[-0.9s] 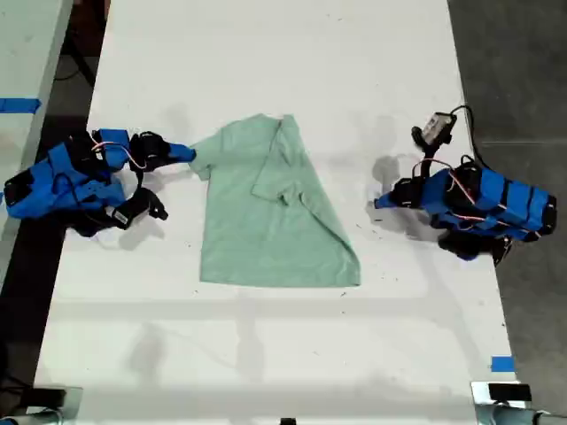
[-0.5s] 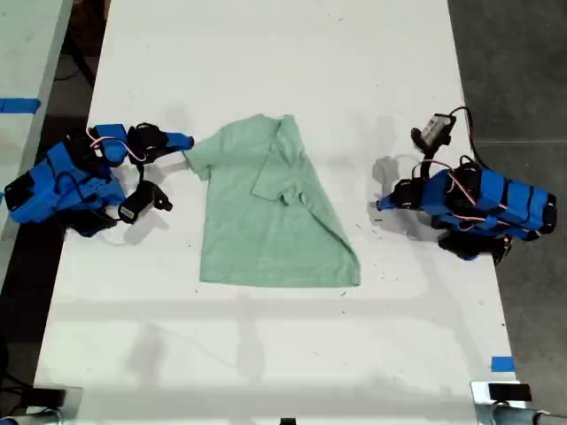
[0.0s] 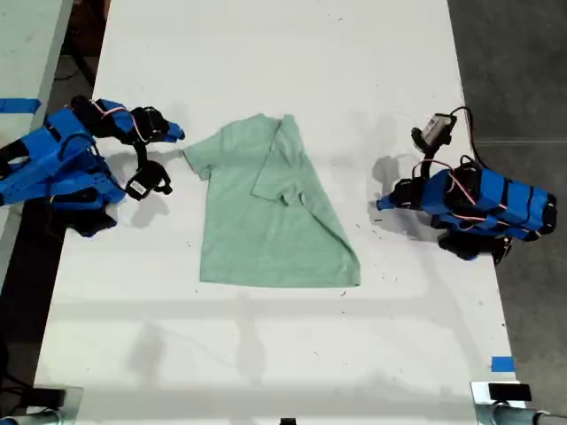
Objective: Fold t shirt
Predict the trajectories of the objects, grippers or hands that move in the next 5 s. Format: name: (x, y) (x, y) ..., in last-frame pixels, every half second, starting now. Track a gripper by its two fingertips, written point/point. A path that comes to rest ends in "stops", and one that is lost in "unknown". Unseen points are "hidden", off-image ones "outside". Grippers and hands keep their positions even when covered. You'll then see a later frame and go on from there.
left gripper: (177, 141)/(184, 136) (184, 149)/(193, 147) (186, 155)/(190, 153) (209, 142)/(213, 141) (260, 167)/(269, 167) (225, 114)/(233, 112) (198, 151)/(201, 146) (197, 154)/(199, 148) (196, 153)/(198, 147) (192, 152)/(194, 146) (191, 151)/(193, 145)

